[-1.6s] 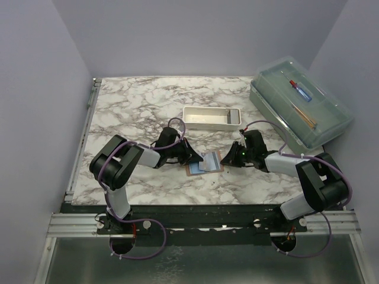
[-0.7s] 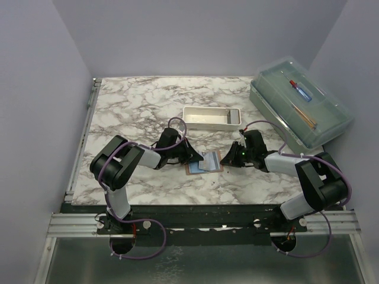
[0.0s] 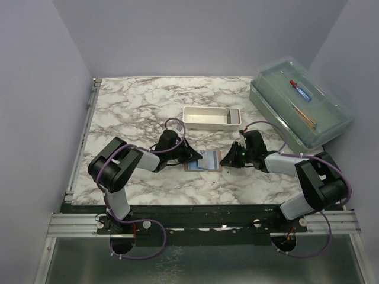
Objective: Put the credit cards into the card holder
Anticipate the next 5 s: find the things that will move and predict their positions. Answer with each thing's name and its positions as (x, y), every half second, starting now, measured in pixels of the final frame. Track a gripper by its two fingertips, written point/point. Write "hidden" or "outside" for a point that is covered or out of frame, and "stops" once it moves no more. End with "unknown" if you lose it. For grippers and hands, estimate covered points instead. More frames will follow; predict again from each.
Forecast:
brown card holder with blue sleeves: (203, 161) (203, 161) (203, 160) (202, 159) (200, 157) (199, 156) (198, 156) stops
light grey credit card: (205, 161) (205, 161) (205, 160) (204, 159) (202, 157) (200, 156) (200, 155) (198, 153) (194, 153) (193, 155) (192, 157)
robot's left gripper: (201, 156)/(201, 156) (202, 156)/(202, 156) (201, 156)/(201, 156) (200, 156)/(200, 156) (197, 153)/(197, 153) (195, 153)/(195, 153) (194, 151)/(194, 151) (192, 149)/(192, 149) (191, 148)/(191, 148) (191, 153)/(191, 153) (192, 154)/(192, 154)
robot's right gripper: (220, 163)/(221, 164) (220, 163)/(221, 164) (218, 163)/(222, 165) (215, 163)/(220, 164) (214, 160)/(217, 161) (214, 160)/(217, 161) (213, 160)/(216, 160) stops

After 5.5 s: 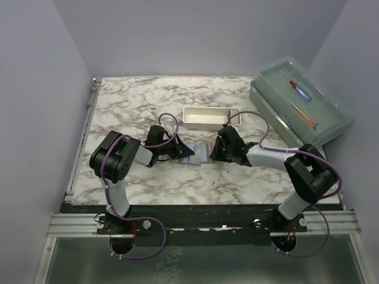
brown card holder with blue sleeves: (196, 153) (196, 153) (196, 153) (196, 152) (197, 152) (199, 153) (200, 157) (200, 160) (200, 163) stops
light grey credit card: (194, 156) (198, 154) (198, 153) (200, 153) (201, 153) (203, 154) (205, 158) (206, 162) (207, 164) stops
robot's left gripper: (193, 152)/(193, 152) (193, 149)/(193, 149) (193, 148)/(193, 148) (196, 149)/(196, 149) (195, 150)/(203, 147) (201, 149)/(206, 147) (200, 153)/(208, 150) (205, 157)/(214, 155) (200, 159)/(211, 158) (204, 160)/(216, 160) (197, 158)/(209, 156)
robot's right gripper: (211, 158)/(214, 158) (211, 158)/(214, 158) (211, 158)/(214, 158) (211, 158)/(214, 158) (211, 158)/(213, 158) (210, 160)/(213, 160) (214, 164)/(219, 166) stops

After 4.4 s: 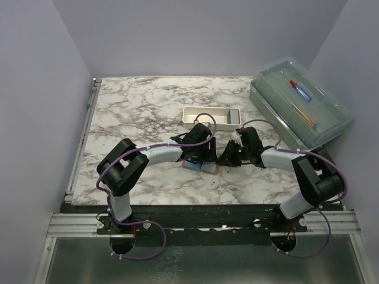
black credit card: (229, 117) (229, 117) (229, 117) (229, 117) (229, 117) (229, 117) (229, 117) (230, 117) (232, 117) (231, 117) (218, 136)
robot's left gripper: (205, 160)/(217, 161) (197, 158)/(208, 157) (195, 159)/(207, 157) (202, 166)/(212, 164) (193, 155)/(206, 152) (186, 163)/(199, 161) (185, 165)/(198, 163) (185, 165)/(198, 163) (184, 165)/(198, 163) (177, 169)/(192, 165) (179, 168)/(191, 165)
robot's right gripper: (217, 162)/(219, 163) (217, 162)/(219, 163) (216, 162)/(218, 163) (214, 161)/(216, 163) (223, 127)/(238, 130) (230, 115)/(244, 114) (230, 117)/(244, 115) (232, 117)/(242, 115) (235, 115)/(237, 115) (233, 112)/(233, 112) (215, 144)/(215, 144)

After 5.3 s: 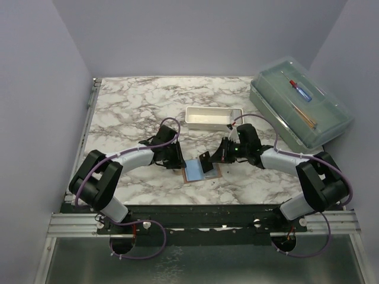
black credit card: (206, 162) (206, 166) (203, 168) (202, 168) (199, 169) stops
robot's left gripper: (181, 167)/(185, 166) (181, 167)/(184, 166) (181, 167)/(184, 166) (181, 167)/(184, 166) (181, 167)/(184, 166) (180, 170)/(185, 168) (185, 172)/(188, 171) (181, 173)/(187, 172) (183, 172)/(189, 170) (192, 170)/(200, 167) (190, 163)/(201, 160)
robot's right gripper: (210, 160)/(210, 160) (209, 164)/(209, 164) (207, 167)/(207, 167) (205, 165)/(205, 165) (203, 168)/(203, 168) (205, 166)/(208, 167) (202, 169)/(204, 169) stops

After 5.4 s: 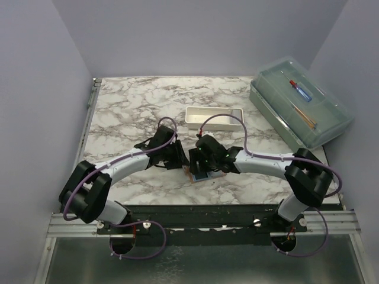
robot's left gripper: (183, 166)/(189, 164) (180, 173)/(183, 172) (185, 164)/(191, 162) (191, 164)/(197, 161) (193, 163)/(199, 160) (192, 164)/(198, 161) (191, 165)/(197, 162) (193, 164)/(196, 162) (194, 163)/(197, 161) (197, 161)/(200, 159) (193, 169)/(198, 166)
robot's right gripper: (191, 170)/(205, 166) (193, 171)/(203, 168) (195, 172)/(203, 171) (195, 172)/(203, 171) (195, 172)/(202, 171) (194, 172)/(201, 171) (194, 172)/(201, 171) (193, 173)/(202, 171) (194, 174)/(208, 171) (197, 175)/(211, 171) (201, 176)/(208, 174)

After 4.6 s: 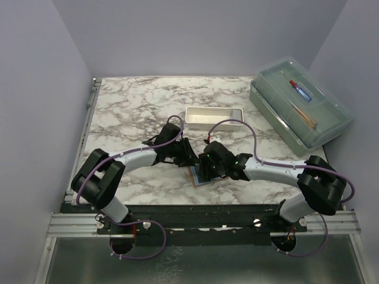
robot's left gripper: (196, 164)/(200, 161) (193, 169)/(198, 166) (193, 170)/(200, 167) (195, 170)/(201, 167) (194, 170)/(201, 167) (195, 170)/(199, 167) (200, 166)/(203, 165) (204, 164)/(208, 163) (202, 165)/(211, 162) (203, 163)/(213, 159) (206, 160)/(217, 157)
robot's right gripper: (199, 174)/(208, 172) (200, 176)/(208, 174) (200, 176)/(207, 175) (199, 176)/(207, 175) (199, 175)/(207, 175) (199, 176)/(206, 175) (196, 176)/(209, 174) (201, 176)/(211, 174) (206, 177)/(211, 176) stops

